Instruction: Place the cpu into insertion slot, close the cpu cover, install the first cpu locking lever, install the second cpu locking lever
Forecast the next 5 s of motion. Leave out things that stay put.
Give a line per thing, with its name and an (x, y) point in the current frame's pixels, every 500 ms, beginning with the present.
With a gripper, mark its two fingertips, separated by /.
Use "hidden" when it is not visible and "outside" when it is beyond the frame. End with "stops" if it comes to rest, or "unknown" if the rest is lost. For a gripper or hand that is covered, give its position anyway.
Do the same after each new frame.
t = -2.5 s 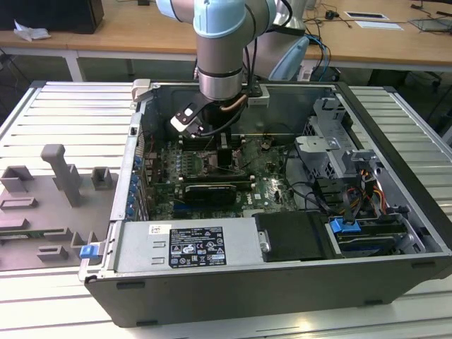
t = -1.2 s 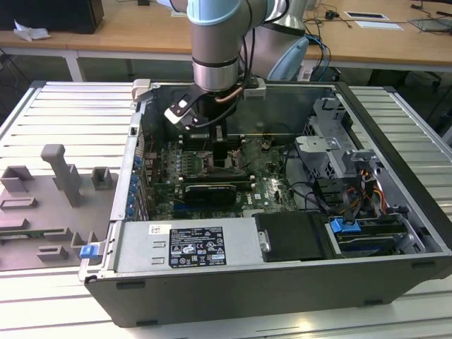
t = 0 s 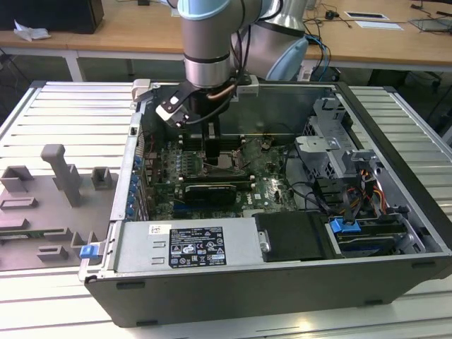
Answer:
gripper: (213, 166)/(211, 150) (208, 166)/(207, 150) (207, 166)/(206, 150) (205, 165)/(204, 149) (204, 165)/(203, 149) (205, 165)/(204, 149) (210, 165)/(209, 149) (215, 165)/(213, 149) (220, 161)/(219, 154) (220, 158)/(220, 158) (222, 158)/(222, 158)

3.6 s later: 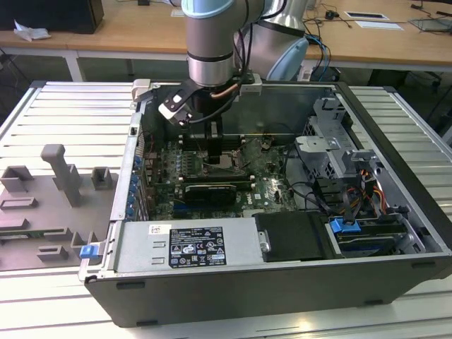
gripper: (216, 165)/(214, 149) (220, 161)/(219, 155) (221, 158)/(220, 158) (222, 158)/(222, 158) (223, 158)/(223, 158) (224, 154)/(223, 154) (224, 146)/(224, 146) (229, 145)/(229, 145) (238, 145)/(238, 144) (248, 144)/(248, 144) (255, 143)/(255, 143)

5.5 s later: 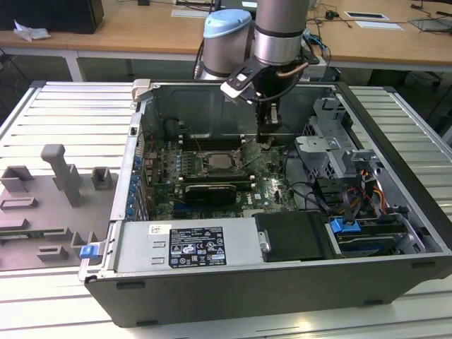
metal cpu socket cover: (248, 153) (248, 153) (248, 153) (248, 153) (246, 151) (244, 150) (242, 149) (240, 149) (239, 148) (234, 149) (225, 155)
gripper: (262, 143)/(262, 143) (268, 144)/(268, 144) (269, 146)/(269, 146) (267, 148)/(267, 147) (262, 148)/(262, 147) (260, 148)/(260, 147) (258, 148)/(258, 147) (255, 148)/(255, 148) (252, 148)/(252, 148) (247, 148)/(247, 148) (243, 148)/(243, 148)

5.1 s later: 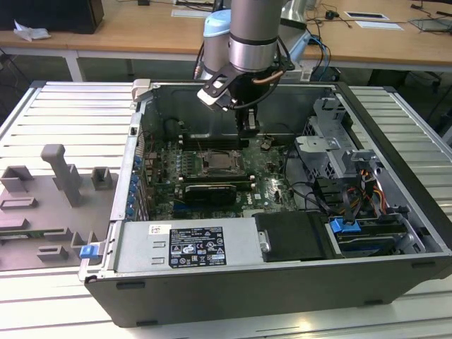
gripper: (242, 148)/(242, 148) (238, 148)/(238, 148) (234, 149)/(234, 149) (230, 150)/(230, 149) (228, 150)/(228, 149) (226, 150)/(226, 150) (224, 150)/(224, 150) (222, 150)/(222, 150) (219, 150)/(219, 150) (219, 149)/(219, 149) (220, 146)/(219, 146)

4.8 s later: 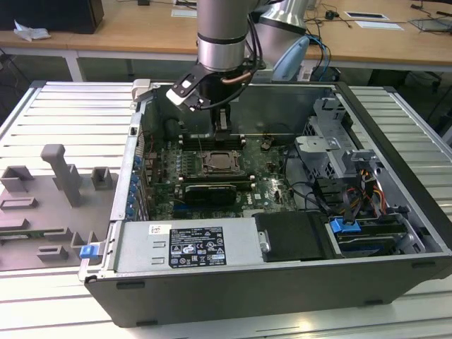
gripper: (219, 149)/(219, 148) (220, 144)/(220, 143) (220, 141)/(220, 141) (220, 136)/(220, 136) (220, 133)/(220, 133) stops

